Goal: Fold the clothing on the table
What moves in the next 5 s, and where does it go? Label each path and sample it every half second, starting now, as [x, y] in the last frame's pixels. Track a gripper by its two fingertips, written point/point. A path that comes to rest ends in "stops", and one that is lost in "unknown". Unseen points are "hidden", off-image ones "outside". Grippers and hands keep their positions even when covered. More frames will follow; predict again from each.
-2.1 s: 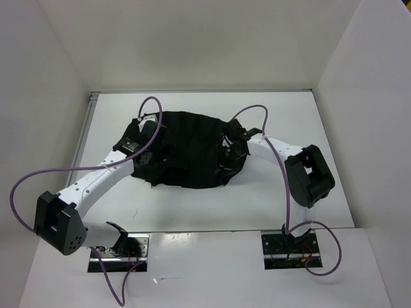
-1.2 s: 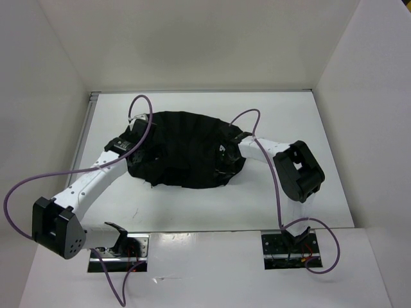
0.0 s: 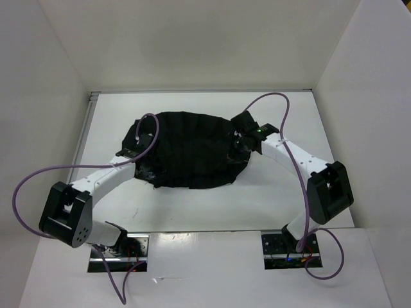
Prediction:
black pleated skirt: [187, 150] [189, 150] [190, 150] [190, 150] [191, 150] [192, 150] [194, 149] [197, 147] [198, 147] [198, 147] [200, 145]
robot's left gripper: [160, 175]/[163, 174] [151, 182]/[164, 177] [154, 180]/[162, 178] [154, 182]/[161, 180] [153, 182]/[159, 180] [155, 185]/[161, 183] [166, 176]/[166, 176] [168, 179]/[173, 177] [162, 182]/[168, 180] [164, 184]/[168, 182] [168, 181]/[168, 181]
robot's right gripper: [227, 162]/[227, 162] [232, 162]/[232, 162] [233, 164]/[233, 164] [235, 164]/[235, 164] [235, 164]/[235, 164] [236, 164]/[236, 164] [238, 163]/[238, 163] [240, 162]/[240, 162] stops

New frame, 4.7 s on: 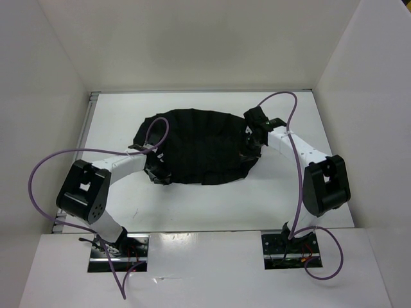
black pleated skirt: [198, 146] [202, 144] [207, 130] [213, 116] [212, 140] [208, 142] [210, 146] [207, 153] stops
robot's left gripper: [166, 183]/[168, 182] [169, 172]/[169, 172] [166, 94]/[166, 94] [159, 101]/[159, 101] [151, 99]/[151, 99] [177, 110]/[177, 110] [172, 118]/[172, 118] [155, 145]/[163, 143] [170, 96]/[170, 96] [164, 122]/[169, 121] [163, 129]/[175, 125]
robot's right gripper: [241, 160]/[241, 160] [241, 157]/[241, 157] [256, 93]/[256, 93] [268, 98]/[268, 98] [276, 95]/[276, 95] [247, 113]/[247, 113] [257, 124]/[257, 124] [249, 170]/[257, 171] [246, 146]/[255, 150] [246, 156]/[260, 162] [246, 161]/[260, 167]

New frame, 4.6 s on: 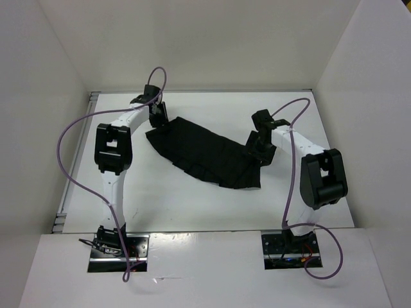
black pleated skirt: [206, 154] [208, 155] [210, 157] [211, 158] [211, 158] [211, 158] [213, 159] [214, 159] [211, 157] [208, 155] [202, 151]
robot's left gripper: [163, 127]/[169, 125] [163, 129]/[174, 126] [172, 149]/[172, 149] [157, 148]/[172, 143] [154, 150]/[169, 146] [162, 153]/[176, 149] [177, 159]/[177, 159] [172, 151]/[172, 151] [171, 150]/[171, 150] [177, 133]/[177, 133] [197, 119]/[197, 119]
robot's right gripper: [246, 159]/[260, 165] [246, 161]/[260, 166] [246, 159]/[257, 164] [246, 147]/[255, 150] [251, 131]/[260, 135] [252, 132]/[261, 136] [257, 144]/[268, 148] [248, 152]/[250, 152] [213, 164]/[213, 164] [207, 166]/[207, 166] [187, 165]/[187, 165]

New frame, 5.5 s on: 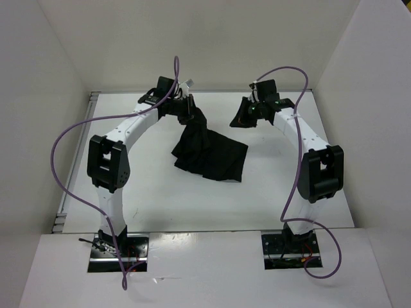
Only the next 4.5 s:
black pleated skirt: [209, 151] [215, 157] [215, 160] [216, 162] [217, 162] [218, 163] [220, 164] [223, 166] stops
robot's left gripper: [206, 124]/[206, 124] [223, 135]/[223, 135] [235, 153]/[235, 153] [237, 160]/[237, 160] [237, 167]/[246, 167] [213, 118]/[224, 118] [197, 152]/[205, 151] [196, 168]/[203, 168] [187, 135]/[201, 134] [168, 154]/[183, 152]
robot's right gripper: [231, 126]/[231, 126] [247, 160]/[247, 160] [245, 164]/[245, 164] [237, 162]/[237, 162] [237, 161]/[237, 161] [261, 131]/[261, 131] [240, 151]/[240, 151] [248, 157]/[248, 157] [259, 126]/[267, 131] [267, 154]/[279, 161]

